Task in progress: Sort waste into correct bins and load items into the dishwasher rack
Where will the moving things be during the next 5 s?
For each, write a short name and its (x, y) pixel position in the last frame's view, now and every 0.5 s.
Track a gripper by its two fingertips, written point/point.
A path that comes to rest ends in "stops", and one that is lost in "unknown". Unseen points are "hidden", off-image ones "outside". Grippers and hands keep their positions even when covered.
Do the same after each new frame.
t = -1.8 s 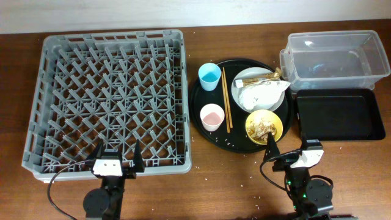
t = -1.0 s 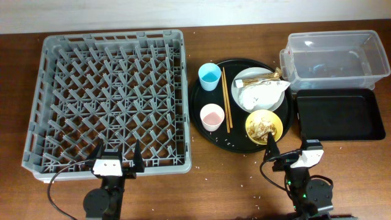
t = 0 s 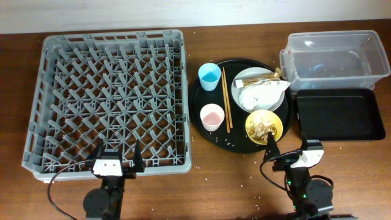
crumpled white napkin: (263, 95) (263, 95) (263, 95) (261, 95) (276, 78) (303, 73) (324, 70) hidden hidden (324, 70) (324, 70)
gold wrapper: (260, 78) (260, 78) (260, 78) (260, 78) hidden hidden (321, 59) stops
yellow bowl: (264, 127) (264, 127) (264, 127) (264, 127) (264, 127) (264, 127) (265, 127) (287, 108) (321, 101) (338, 100) (337, 98)
food scraps: (263, 131) (263, 131) (263, 131) (263, 131) (263, 131) (263, 131) (264, 131) (287, 111) (320, 117) (337, 125) (337, 125)
robot's right gripper: (270, 133)/(301, 132) (280, 128)/(314, 126) (253, 77)/(286, 71) (252, 76)/(270, 96) (278, 58)/(278, 58) (324, 33)/(348, 52) (240, 130)/(257, 130) (266, 101)/(266, 101) (325, 91)/(325, 92) (349, 90)/(349, 90) (348, 88)/(348, 88)

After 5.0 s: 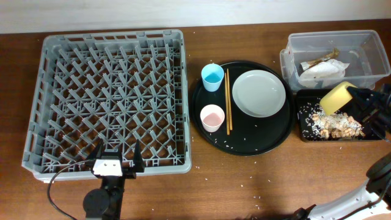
yellow bowl: (337, 98) (294, 120) (267, 133) stops
pink cup: (212, 118) (212, 118) (212, 118) (215, 115) (226, 101) (230, 82) (198, 77) (187, 97) (176, 118) (168, 135) (168, 137)
robot's left gripper: (103, 140)/(136, 140) (103, 140)/(136, 140) (103, 140)/(136, 140) (103, 140)/(136, 140) (101, 133)/(135, 134) (183, 74)/(190, 69) (191, 91)/(192, 73) (180, 78)/(180, 69) (138, 92)/(155, 85) (157, 129)/(176, 130) (153, 103)/(180, 99)
robot's right gripper: (348, 88)/(348, 88) (259, 118)/(259, 118) (240, 131)/(252, 133) (226, 116)/(226, 116) (254, 103)/(254, 103) (248, 85)/(248, 85) (203, 76)/(203, 76) (205, 77)/(210, 80) (248, 86)/(273, 90) (249, 89)/(274, 93) (227, 62)/(246, 67)

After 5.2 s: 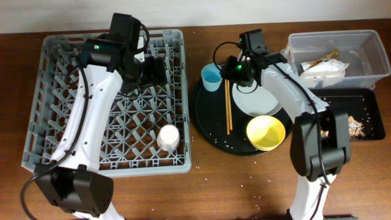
blue cup: (213, 77) (231, 62) (208, 65) (194, 62) (189, 57) (175, 88) (170, 103) stops
wooden chopstick: (227, 103) (227, 103) (227, 103) (227, 103) (227, 103) (227, 103) (227, 103) (226, 103) (225, 103) (188, 93) (142, 82)
robot's left gripper: (139, 85)/(165, 78) (156, 82)/(183, 76) (202, 69)/(208, 78) (193, 62)/(195, 69) (192, 62)/(192, 66) (159, 94)/(179, 96) (157, 85)/(183, 87) (214, 103)/(234, 106) (214, 102)/(228, 104) (205, 76)/(205, 76) (140, 104)/(146, 104)
robot's right gripper: (221, 71)/(231, 76) (234, 73)/(234, 73) (217, 65)/(217, 65) (202, 65)/(202, 65) (194, 54)/(198, 55) (249, 78)/(268, 87) (258, 84)/(277, 90) (282, 90)/(308, 96) stops

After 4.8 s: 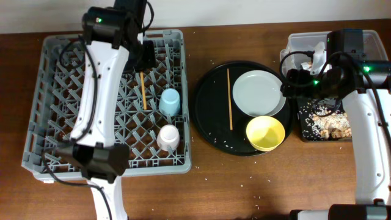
yellow bowl: (266, 133) (266, 133) (266, 133) (266, 133) (266, 133) (266, 133) (266, 133) (266, 133) (256, 139) stops
wooden chopstick: (142, 77) (142, 90) (143, 102) (144, 110) stops
wooden chopstick: (230, 99) (231, 99) (233, 99) (204, 72) (159, 80) (151, 109) (153, 113) stops
grey plate: (259, 93) (260, 93) (262, 93) (263, 94) (263, 94) (263, 94) (263, 94) (264, 95) (245, 70) (136, 26) (126, 38)
robot's left gripper: (143, 69)/(143, 69) (152, 74)/(170, 74) (230, 112)/(240, 114) (208, 91)/(208, 91) (149, 107)/(149, 107) (139, 116)/(151, 115) (219, 82)/(237, 84) (237, 97)/(246, 98) (220, 68)/(220, 68) (123, 19)/(123, 19) (115, 31)/(115, 31)

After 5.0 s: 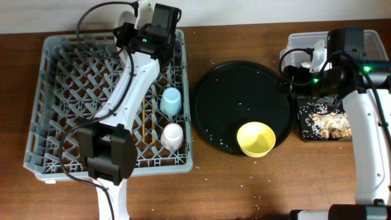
yellow bowl: (256, 139) (256, 139) (256, 139) (256, 139) (256, 139) (234, 94) (169, 45) (162, 57) (166, 62) stops
grey plate: (126, 38) hidden (148, 50) hidden (139, 55) stops
robot's left gripper: (115, 31)/(115, 31) (154, 42)/(182, 53) (165, 54)/(186, 63) (130, 36)/(154, 41) (230, 112)/(250, 119) (243, 135)/(243, 135) (144, 28)/(144, 28) (157, 48)/(161, 51) (171, 42)/(202, 51) (154, 33)/(189, 39) (154, 33)/(189, 39)
robot's right gripper: (278, 85)/(309, 93) (278, 85)/(309, 93) (278, 85)/(309, 93) (278, 85)/(309, 93) (278, 85)/(309, 93) (278, 85)/(309, 93) (278, 85)/(309, 93) (278, 85)/(309, 93) (278, 85)/(309, 93) (311, 83)/(353, 87) (284, 108)/(323, 100)

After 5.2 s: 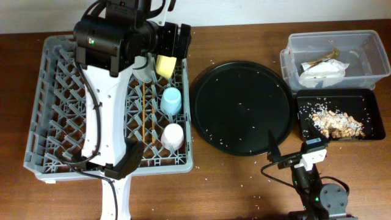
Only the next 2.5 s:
robot's left gripper: (154, 33)/(189, 40) (154, 33)/(189, 40) (111, 44)/(149, 50) (101, 137)/(135, 140) stops
robot's right gripper: (271, 127)/(306, 119) (267, 136)/(299, 130) stops

